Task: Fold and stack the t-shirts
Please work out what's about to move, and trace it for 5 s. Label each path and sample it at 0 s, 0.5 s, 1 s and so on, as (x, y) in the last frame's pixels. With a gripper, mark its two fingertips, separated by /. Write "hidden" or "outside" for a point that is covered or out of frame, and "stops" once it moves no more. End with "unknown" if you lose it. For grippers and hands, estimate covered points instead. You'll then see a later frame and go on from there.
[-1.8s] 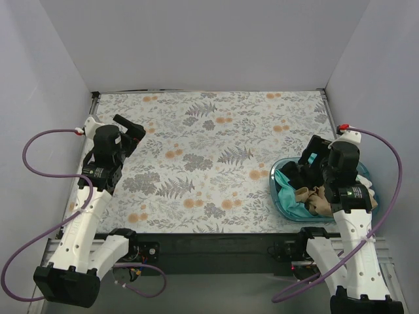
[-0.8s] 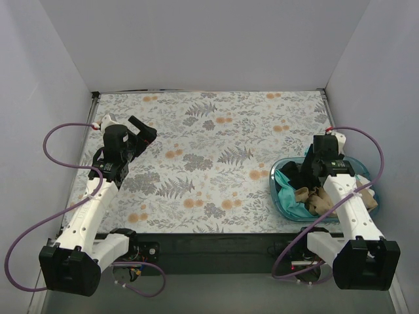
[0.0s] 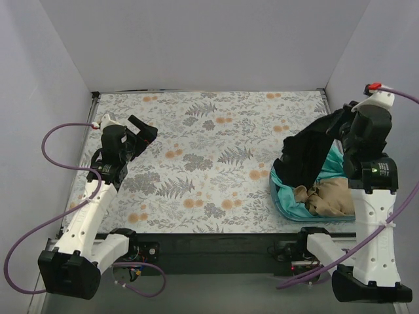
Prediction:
black t-shirt: (308, 150) (299, 112) (236, 90) (192, 122) (195, 151) (198, 152) (198, 152) (192, 155) (187, 158) (187, 158) (187, 146)
robot's left gripper: (140, 144)/(156, 128) (136, 132)/(152, 116) (133, 139)/(148, 120) (126, 152)/(139, 131) (144, 181)/(157, 162) (155, 187)/(166, 174) (165, 178)/(166, 177) (148, 169)/(149, 168) (143, 173)/(144, 172) (143, 172)/(144, 171) (143, 146)/(143, 144)
robot's right gripper: (336, 118)/(336, 118) (344, 46)/(344, 46) (218, 38)/(218, 38) (218, 86)/(218, 86) (251, 143)/(268, 142) (258, 146)/(277, 145) (257, 149)/(276, 149) (248, 168)/(267, 165) (238, 182)/(253, 178) (231, 185)/(236, 184) (234, 160)/(234, 160)

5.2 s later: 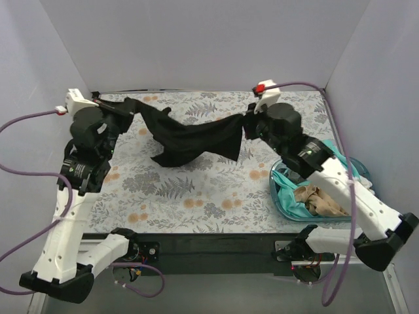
black t-shirt: (188, 135) (189, 126) (196, 92) (200, 64) (198, 106) (197, 148) (195, 157) (190, 162) (188, 164) (190, 167) (198, 175)
robot's left gripper: (133, 102)/(133, 101) (87, 52)/(87, 51) (133, 35)/(134, 34) (115, 40)/(115, 39) (115, 169)/(119, 154) (122, 160)/(128, 142) (140, 175)/(148, 159) (143, 178)/(152, 162) (143, 173)/(152, 157) (149, 175)/(158, 160) (165, 166)/(177, 153)
robot's right gripper: (241, 118)/(241, 118) (268, 64)/(268, 64) (245, 40)/(245, 40) (259, 49)/(259, 49) (235, 184)/(248, 178) (234, 172)/(251, 166) (234, 182)/(251, 177) (213, 218)/(225, 206) (201, 164)/(215, 153) (213, 142)/(228, 134) (226, 178)/(241, 172)

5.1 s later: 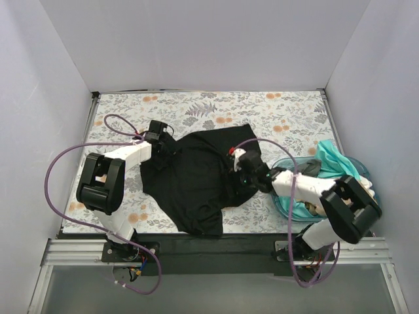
black t-shirt: (199, 177) (202, 184) (202, 184) (202, 184) (202, 184) (202, 184) (201, 185) (201, 185) (201, 185) (201, 179) (202, 170)
robot's left gripper: (167, 165)/(180, 153) (154, 162)/(170, 146) (142, 140)/(154, 125) (145, 138)/(150, 133) (147, 138)/(148, 137) (142, 152)/(143, 151) (136, 158)/(137, 157) (136, 157)/(137, 157) (137, 156)/(138, 155) (137, 150)/(138, 149) (132, 113)/(133, 112)
robot's right gripper: (223, 193)/(238, 187) (220, 172)/(238, 164) (242, 158)/(262, 155) (249, 161)/(269, 159) (252, 162)/(273, 160) (248, 153)/(268, 151) (253, 142)/(264, 142) (250, 142)/(258, 142) (252, 144)/(252, 144) (252, 141)/(252, 141) (264, 114)/(264, 114)

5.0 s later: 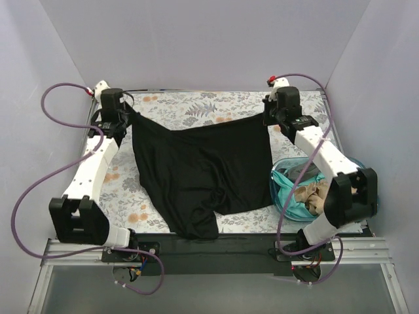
black t-shirt: (202, 170) (194, 129) (179, 125) (184, 146) (196, 164) (198, 177) (198, 177) (195, 174) (191, 160) (189, 148) (189, 147)
robot's left gripper: (132, 113)/(133, 112) (89, 57)/(91, 56) outside (64, 22)/(66, 21) (132, 105)/(150, 100) (133, 113)/(150, 103) (139, 159)/(154, 146) (136, 159)/(152, 146) (135, 138)/(151, 127) (136, 122)/(152, 112) (133, 127)/(148, 112)
robot's right gripper: (264, 114)/(264, 114) (291, 90)/(291, 90) (321, 82)/(321, 82) (291, 66)/(291, 66) (249, 117)/(266, 113) (247, 114)/(266, 111) (245, 144)/(262, 142) (242, 138)/(259, 137) (241, 120)/(257, 119) (242, 110)/(257, 109) (249, 107)/(267, 105)

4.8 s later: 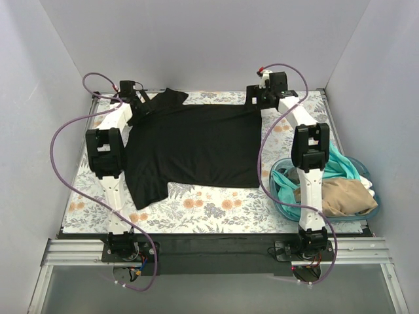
black t-shirt: (189, 147) (189, 147) (189, 147) (189, 147) (189, 147) (189, 147) (189, 147) (189, 146) (190, 144) (190, 139) (189, 136)
robot's left gripper: (137, 122)/(153, 111) (142, 166)/(155, 147) (135, 210)/(145, 189) (138, 210)/(141, 201) (139, 201)/(140, 200) (138, 197)/(138, 196) (138, 194)/(139, 193) (138, 193)/(138, 192) (139, 180)/(140, 179) (141, 161)/(141, 160) (142, 142)/(143, 140)
robot's right gripper: (245, 107)/(261, 105) (247, 137)/(264, 135) (248, 147)/(265, 146) (248, 146)/(266, 146) (251, 151)/(269, 151) (239, 190)/(256, 183) (245, 191)/(258, 185) (250, 187)/(256, 185) (254, 183)/(254, 183) (253, 166)/(253, 166) (253, 153)/(253, 153)

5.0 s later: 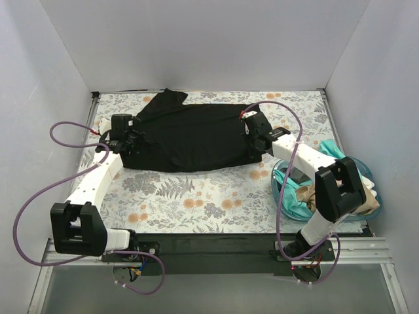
black t-shirt: (189, 135) (190, 133) (191, 130) (191, 130) (191, 130) (191, 139) (192, 165) stops
robot's left gripper: (142, 140)/(143, 139) (140, 127)/(140, 126) (144, 116)/(145, 115) (137, 119)/(150, 103) (142, 145)/(155, 129) (141, 163)/(154, 146) (137, 195)/(147, 174) (130, 154)/(141, 133) (142, 116)/(158, 104) (148, 116)/(159, 112) (153, 118)/(157, 118)
robot's right gripper: (253, 152)/(253, 152) (253, 144)/(253, 144) (255, 141)/(255, 141) (247, 138)/(265, 134) (235, 149)/(251, 146) (237, 160)/(253, 156) (239, 180)/(256, 176) (235, 153)/(254, 148) (240, 148)/(259, 144) stops

